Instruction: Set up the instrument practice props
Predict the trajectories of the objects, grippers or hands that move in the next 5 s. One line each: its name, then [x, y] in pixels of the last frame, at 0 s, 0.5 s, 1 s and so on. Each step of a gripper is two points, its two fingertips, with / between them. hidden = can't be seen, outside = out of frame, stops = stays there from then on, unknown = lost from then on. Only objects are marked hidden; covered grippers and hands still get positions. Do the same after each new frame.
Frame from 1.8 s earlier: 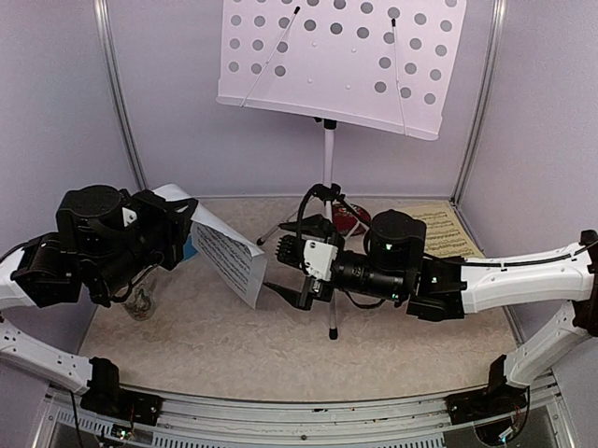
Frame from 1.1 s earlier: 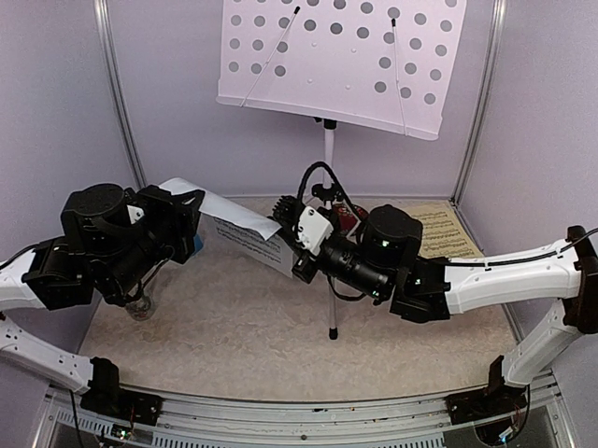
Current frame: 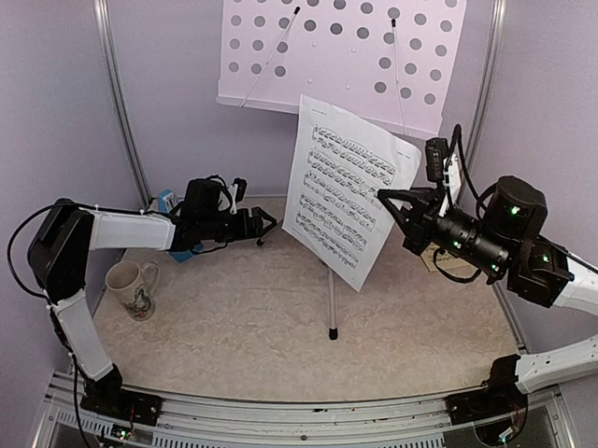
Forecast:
white sheet music: [346, 189] [350, 190] [346, 187] [343, 188] [351, 167] [368, 127] [410, 67] [396, 53] [386, 46] [388, 43] [389, 42]
white perforated music stand: [331, 135] [331, 135] [334, 136] [345, 143] stops
robot's left gripper: [254, 228]/[275, 223] [303, 294]/[319, 300] [324, 311]/[338, 318] [353, 325]/[366, 336] [337, 323]/[355, 338] [287, 206]/[311, 224] [264, 85]/[298, 95] [274, 41]/[300, 49] [302, 51]/[318, 58] stops
robot's right gripper: [381, 192]/[381, 191] [380, 192]/[381, 192] [379, 188]/[379, 188] [378, 188]/[378, 188] [376, 184]/[376, 184] [433, 104]/[433, 104] [474, 46]/[474, 46] [451, 33]/[452, 33] [446, 22]/[446, 22] [447, 18]/[447, 18] [448, 18]/[449, 18]

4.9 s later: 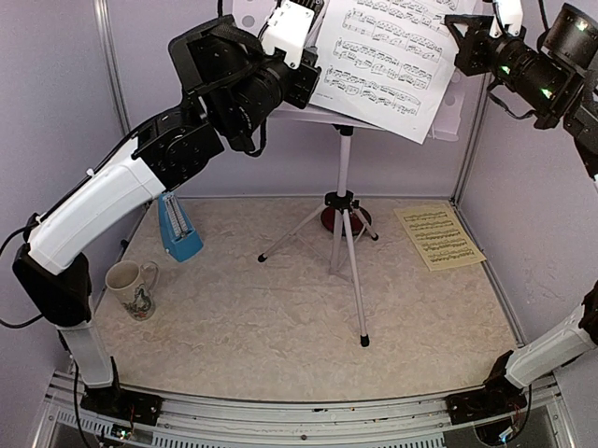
white sheet music: [390, 42] [386, 43] [382, 45] [368, 53] [386, 22] [369, 21] [337, 28] [306, 34] [294, 37] [291, 37] [288, 34]
robot's left gripper: [299, 45]/[314, 52] [299, 54]/[304, 57] [284, 55]/[285, 56] [287, 53]/[288, 53] [289, 53]/[291, 53] [292, 53]/[293, 53] [294, 52]/[295, 52] [295, 52]/[297, 53] [295, 52]/[297, 53] [284, 40]/[314, 50] [241, 47]/[273, 55]
robot's right gripper: [448, 19]/[449, 18] [444, 19]/[444, 19] [444, 20]/[444, 20] [424, 13]/[424, 13] outside outside outside outside outside outside [339, 0]/[339, 0]

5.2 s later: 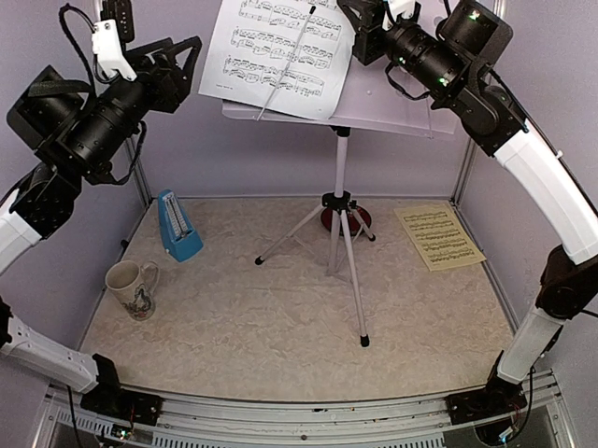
robot's left gripper: [175, 43]/[201, 43] [202, 56]/[219, 58] [219, 62]/[222, 62] [232, 78]/[232, 78] [226, 80]/[226, 80] [216, 78]/[234, 79] [194, 94]/[233, 97] [205, 161]/[243, 176] [241, 220]/[273, 240] [284, 219]/[303, 239] [303, 218]/[312, 231]
robot's right gripper: [340, 1]/[340, 0] outside outside outside outside outside [345, 8]/outside [336, 130]/[362, 89] [349, 269]/[371, 244] [352, 262]/[371, 252] [340, 260]/[355, 254]

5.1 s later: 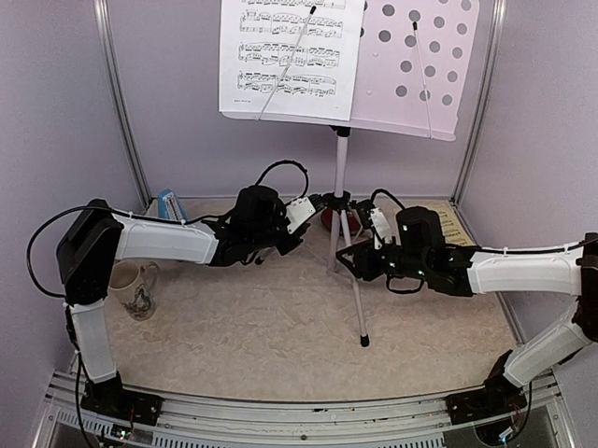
white sheet music: [291, 39] [253, 39] [222, 41] [201, 44] [194, 48] stops
yellow sheet music: [438, 236] [438, 236] [438, 236] [438, 236] [438, 236] [438, 236] [438, 236] [438, 237] [419, 267] [401, 294] [400, 297]
white perforated music stand: [343, 143] [310, 138] [282, 136] [264, 137] [260, 140] stops
robot's left gripper: [302, 218]/[307, 226] [277, 217]/[279, 220] [246, 214]/[249, 217] [239, 206]/[248, 218] [222, 196]/[247, 219] [240, 207]/[272, 238] [257, 220]/[288, 254] [257, 217]/[289, 252] [259, 218]/[292, 252] [276, 235]/[305, 272] [343, 291]/[360, 330]
robot's right gripper: [338, 255]/[350, 250] [314, 247]/[317, 246] [277, 244]/[280, 243] [269, 246]/[273, 244] [281, 239]/[298, 232] [402, 210]/[421, 214] [410, 234]/[428, 242] [408, 243]/[427, 253] [400, 254]/[418, 265] [353, 302]/[372, 314] [428, 264]/[446, 279]

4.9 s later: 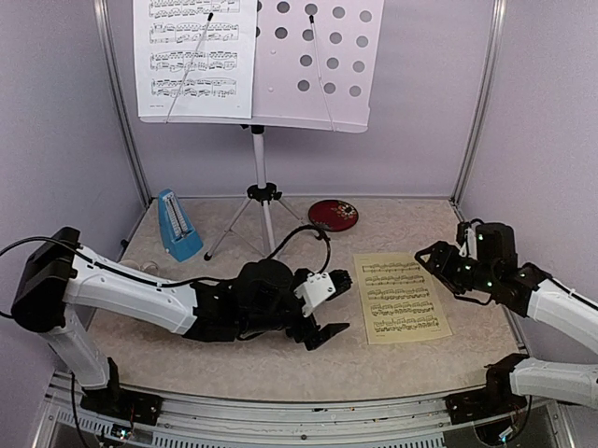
yellow sheet music: [400, 297] [400, 297] [399, 296] [395, 294] [392, 293] [387, 292] [388, 286] [396, 270] stops
robot's left gripper: [328, 287]/[346, 326] [367, 301]/[381, 338] [373, 311]/[386, 341] [370, 319]/[383, 347] [369, 316]/[381, 344] [371, 315]/[383, 342] [372, 315]/[384, 343] [361, 283]/[381, 313] [350, 282]/[379, 286] [368, 298]/[386, 284] [363, 289]/[378, 272]
robot's right gripper: [416, 255]/[433, 271] [442, 297]/[461, 314] [433, 308]/[447, 322] [430, 307]/[438, 319] [427, 314]/[434, 326] [425, 315]/[428, 321] [422, 318]/[423, 319] [431, 280]/[431, 280] [422, 269]/[422, 269] [413, 265]/[413, 265] [417, 262]/[417, 263]

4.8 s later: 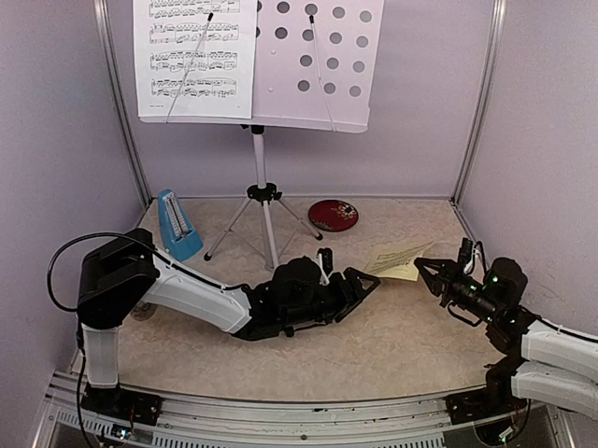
yellow sheet music: [397, 262] [396, 276] [394, 279] [387, 282] [377, 274] [342, 268] [334, 300] [354, 310] [362, 320] [363, 318] [363, 300]
robot's left gripper: [361, 298]/[378, 282] [370, 277]/[377, 269] [359, 287]/[370, 278] [357, 291]/[357, 291] [357, 260]/[357, 260] [332, 262]/[332, 262] [323, 301]/[323, 301] [328, 290]/[328, 290] [329, 293]/[329, 293] [332, 292]/[332, 292] [312, 246]/[319, 297]
robot's right gripper: [416, 261]/[416, 261] [408, 281]/[408, 281] [407, 284]/[407, 284] [401, 290]/[401, 294] [413, 261]/[431, 282] [411, 230]/[435, 220] [395, 271]/[394, 236] [373, 313]/[363, 275] [362, 292]/[361, 284] [363, 279]/[363, 279] [365, 267]/[365, 267]

